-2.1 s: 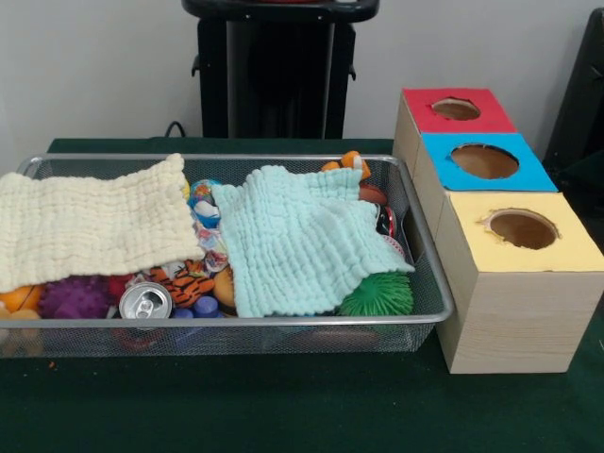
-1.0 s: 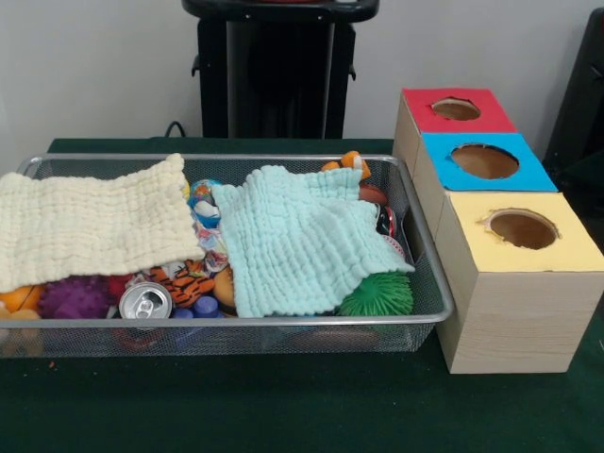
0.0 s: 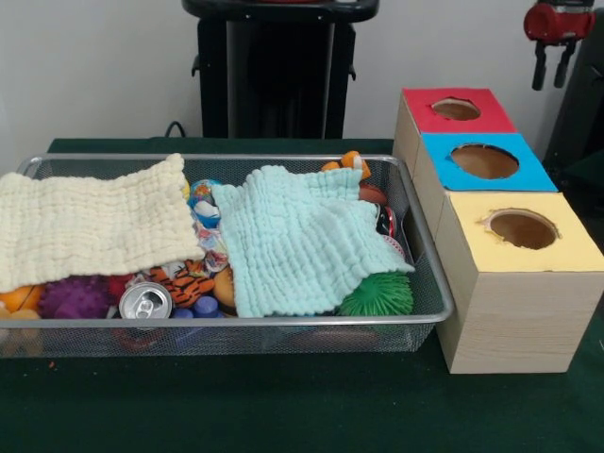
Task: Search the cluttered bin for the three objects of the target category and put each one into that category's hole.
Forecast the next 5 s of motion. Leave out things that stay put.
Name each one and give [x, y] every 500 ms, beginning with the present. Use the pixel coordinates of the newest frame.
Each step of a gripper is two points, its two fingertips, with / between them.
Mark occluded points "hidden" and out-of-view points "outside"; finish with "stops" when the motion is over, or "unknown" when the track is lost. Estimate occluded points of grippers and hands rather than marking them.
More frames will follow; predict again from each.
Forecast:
gripper: [553, 87]/[539, 89] [514, 82]/[498, 84] [487, 73]/[468, 74] [480, 67]/[457, 70] [460, 78]/[436, 80] [434, 102]/[414, 105] [430, 110]/[412, 114] [430, 110]/[411, 116] [428, 108]/[409, 114] [401, 95]/[377, 100] [382, 91]/[356, 97]

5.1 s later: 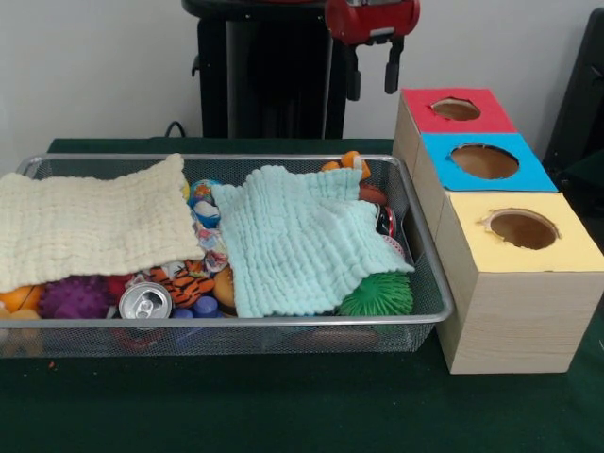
light blue cloth: [300, 240] [300, 240] [300, 240] [300, 240] [300, 240] [300, 240] [300, 240] [299, 240] [294, 239] [286, 237] [281, 236]
gripper: [383, 92]/[357, 97] [396, 110]/[374, 118] [400, 126]/[380, 134] [385, 148]/[363, 156] [375, 161]/[351, 170] [363, 180]/[339, 189] [346, 203]/[324, 211] [339, 221]/[320, 228] [322, 233]/[301, 241] [319, 242]/[297, 251] [311, 255]/[311, 255]

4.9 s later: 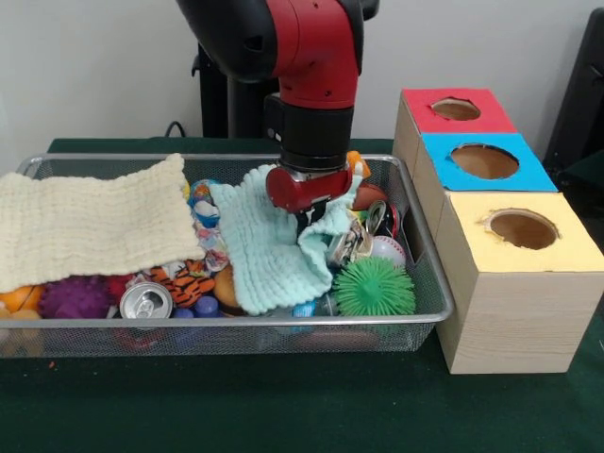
light blue cloth: [281, 236] [281, 235] [277, 232] [265, 227] [251, 220] [241, 210] [224, 171] [248, 142] [301, 128] [326, 126] [315, 121]
gripper: [312, 252]/[305, 256] [311, 253]/[311, 253] [286, 230]/[286, 230] [240, 208]/[240, 208] [233, 190]/[233, 190] [224, 163]/[224, 163] [206, 110]/[206, 110] [248, 81]/[248, 81] [322, 76]/[322, 76] [334, 77]/[334, 77] [318, 69]/[318, 69]

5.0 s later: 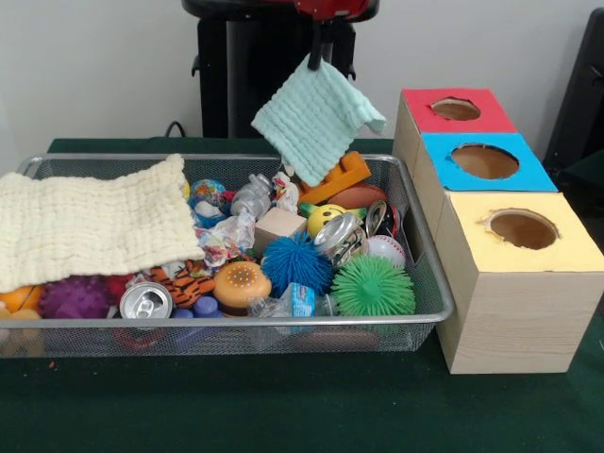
light blue cloth: [315, 121] [327, 121] [354, 122] [375, 125] [372, 127] [372, 127] [381, 126] [385, 135] [387, 149] [394, 175] [395, 190]
gripper: [318, 69]/[318, 69] [325, 71]/[325, 71] [374, 84]/[374, 84] [396, 92]/[396, 92] [386, 95]/[386, 95] [392, 96]/[392, 96] [409, 96]/[409, 96] [424, 115]/[424, 115] [439, 135]/[439, 135] [443, 149]/[443, 149] [434, 169]/[434, 169]

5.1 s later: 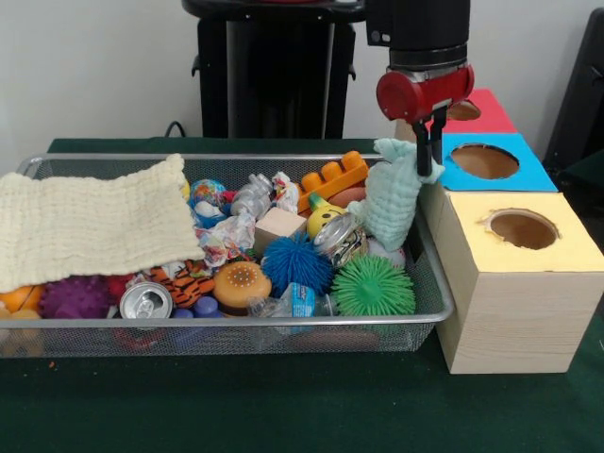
light blue cloth: [394, 193] [396, 198] [396, 202] [392, 204] stops
gripper: [432, 173]/[432, 173] [435, 190]/[432, 191] [443, 186]/[422, 198] [406, 184]/[383, 196] [318, 182]/[291, 194] [294, 176]/[271, 186] [328, 172]/[318, 182] [317, 172]/[307, 181] [288, 169]/[277, 178] [278, 166]/[266, 174] [287, 176]/[275, 185]

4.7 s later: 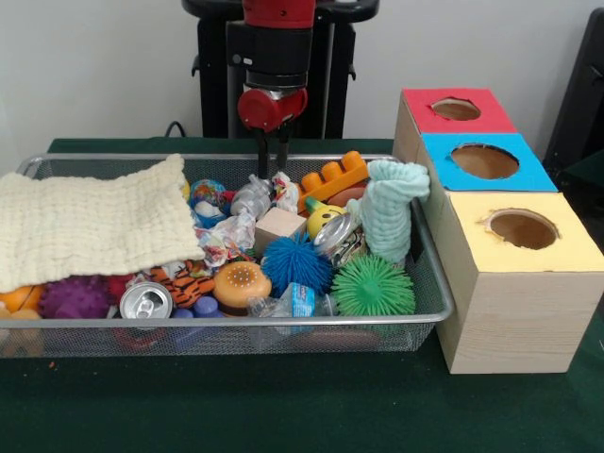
crumpled colorful paper: [281, 200] [283, 202] [282, 201] [279, 203] [277, 205] [278, 198] [281, 184] [293, 169] [315, 141] [345, 111] [379, 87]
orange toy brick: [333, 181] [333, 181] [330, 180] [328, 185] [328, 187] [330, 183] [329, 182] [323, 187] stops
gripper: [280, 168]/[268, 176] [290, 184]/[278, 193] [287, 186]/[275, 194] [276, 193]/[276, 193] [273, 197]/[273, 197] [276, 186]/[276, 186] [286, 161]/[286, 161] [299, 143]/[299, 143] [322, 113]/[322, 113] [344, 79]/[344, 79] [381, 52]/[381, 52]

